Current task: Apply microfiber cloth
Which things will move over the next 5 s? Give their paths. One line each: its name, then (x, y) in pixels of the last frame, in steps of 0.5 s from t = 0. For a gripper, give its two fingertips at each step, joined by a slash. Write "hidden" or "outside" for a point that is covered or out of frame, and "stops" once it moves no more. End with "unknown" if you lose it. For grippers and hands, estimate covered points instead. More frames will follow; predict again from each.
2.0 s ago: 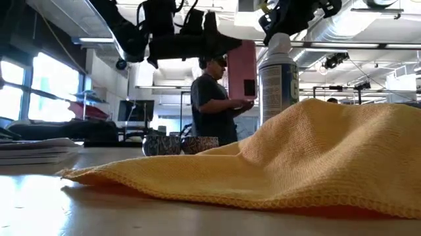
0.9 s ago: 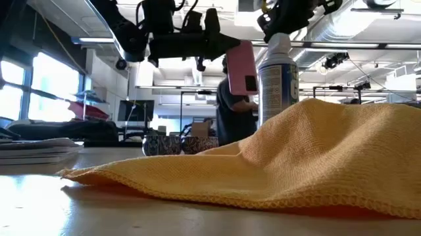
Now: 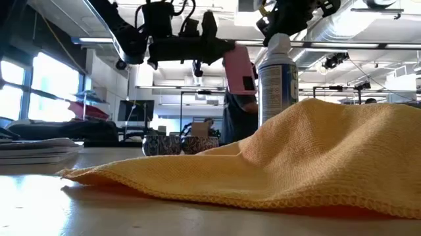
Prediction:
pink smartphone: (239, 69) (240, 65) (239, 58) (238, 64) (246, 76) (257, 83) (255, 74) (248, 77) (245, 86) (246, 84) (243, 86)
left gripper: (236, 46)/(234, 50) (236, 42)/(234, 46) (234, 35)/(232, 39) (232, 41)/(230, 45) (241, 51)/(239, 55) (253, 58)/(250, 61) (249, 51)/(247, 55) (244, 53)/(241, 57) (243, 60)/(240, 63) (242, 57)/(240, 61) (242, 64)/(239, 65)

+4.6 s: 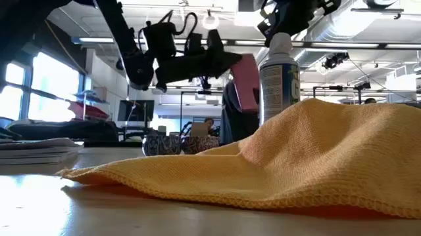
pink smartphone: (247, 83) (242, 86) (236, 89) (233, 90) (238, 82) (241, 85) (244, 95) (243, 82) (240, 73) (237, 78) (243, 90)
left gripper: (242, 57)/(239, 60) (242, 65)/(238, 66) (242, 73)/(238, 71) (241, 81)/(237, 76) (240, 85)/(240, 79) (241, 94)/(243, 87) (244, 104)/(247, 98) (245, 92)/(247, 85) (241, 84)/(245, 77) (235, 90)/(243, 83) (243, 102)/(249, 95)

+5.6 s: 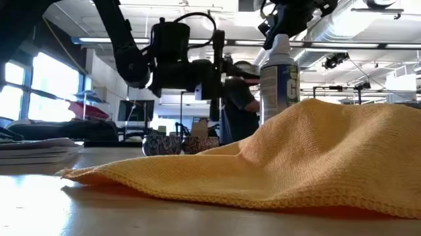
pink smartphone: (245, 73) (230, 72) (217, 59) (213, 48) (209, 35) (205, 41) (201, 52) (207, 61) (221, 53) hidden hidden
glass cleaner spray can: (280, 98) (280, 98) (280, 98) (278, 98) (274, 100) (270, 104) (266, 108) stops
orange microfiber cloth: (286, 164) (286, 164) (286, 164) (286, 164) (286, 164) (286, 164) (286, 164) (279, 169) (288, 152) (281, 107) (259, 66)
left gripper: (254, 83)/(259, 77) (238, 75)/(241, 69) (232, 46)/(227, 40) (228, 25)/(223, 21) (221, 4)/(218, 3) (216, 6)/(214, 6) (213, 12)/(210, 14) (220, 21)/(217, 22) (227, 17)/(225, 19) (233, 22)/(232, 20) (237, 36)/(240, 28)
right gripper: (264, 49)/(278, 43) (272, 21)/(284, 20) (289, 31)/(313, 41) (282, 75)/(315, 87) (268, 100)/(285, 104) (266, 107)/(278, 107) (267, 108)/(278, 107) (305, 134)/(319, 134) (313, 119)/(325, 118) (288, 66)/(297, 67) (261, 26)/(270, 27)

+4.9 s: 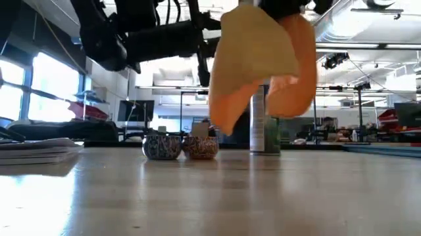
pink smartphone: hidden hidden hidden (255, 14) hidden (257, 26) (257, 28) (257, 31) (257, 34) stops
orange microfiber cloth: (261, 64) (253, 69) (257, 48) (279, 34) (285, 28) (319, 25) (317, 19) (305, 37) (294, 55) (297, 69) (303, 70)
left gripper: (237, 37)/(239, 28) (239, 34)/(242, 26) (237, 26)/(242, 17) (235, 18)/(240, 7) (236, 22)/(242, 11) (234, 28)/(244, 16) (234, 28)/(244, 16) (234, 31)/(244, 20) (235, 34)/(244, 23) stops
right gripper: (266, 25)/(275, 26) (246, 27)/(255, 28) (257, 16)/(265, 18) (271, 5)/(280, 7) (279, 3)/(288, 5) (310, 0)/(319, 0) outside outside outside (271, 10)/(280, 12) (273, 11)/(282, 13)

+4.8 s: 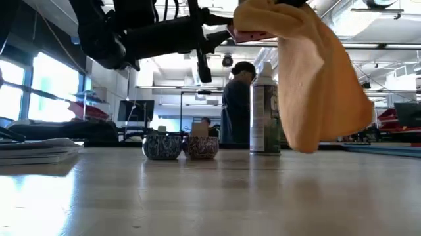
pink smartphone: (257, 33) (257, 39) (257, 28) (255, 24) (253, 21) (253, 12) (252, 15) (251, 19) (252, 16) (253, 18) (255, 25)
orange microfiber cloth: (312, 73) (289, 64) (293, 47) (285, 46) (278, 45) (266, 40) (256, 43) (261, 48) (276, 45) (285, 45) (287, 43)
left gripper: (235, 32)/(244, 22) (236, 38)/(245, 28) (234, 29)/(244, 18) (232, 26)/(241, 13) (230, 22)/(239, 9) (228, 16)/(235, 3) (229, 20)/(240, 5) (228, 24)/(246, 7) (231, 22)/(242, 9) (233, 24)/(240, 15) (235, 29)/(241, 19)
right gripper: (274, 8)/(283, 9) (271, 16)/(280, 18) (280, 0)/(288, 0) outside outside outside outside outside outside (258, 1)/(266, 3) (257, 8)/(266, 10)

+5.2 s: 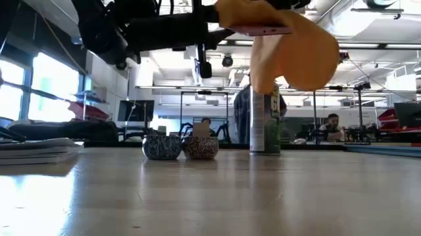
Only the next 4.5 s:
pink smartphone: (257, 29) (256, 32) (255, 35) (254, 31) (252, 23) (250, 16) hidden hidden hidden hidden
orange microfiber cloth: (286, 41) (288, 42) (289, 44) (297, 42) (309, 38) (314, 37) (290, 50) (266, 63) (252, 73) (281, 72)
left gripper: (236, 31)/(241, 21) (237, 35)/(241, 25) (237, 38)/(241, 29) (237, 36)/(239, 27) (236, 30)/(236, 22) (235, 23)/(233, 16) (235, 16)/(232, 10) (234, 9)/(232, 5) (234, 3)/(232, 0) outside
right gripper: (257, 13)/(265, 14) (253, 17)/(262, 18) (249, 20)/(259, 21) outside outside outside outside outside outside (287, 7)/(294, 10)

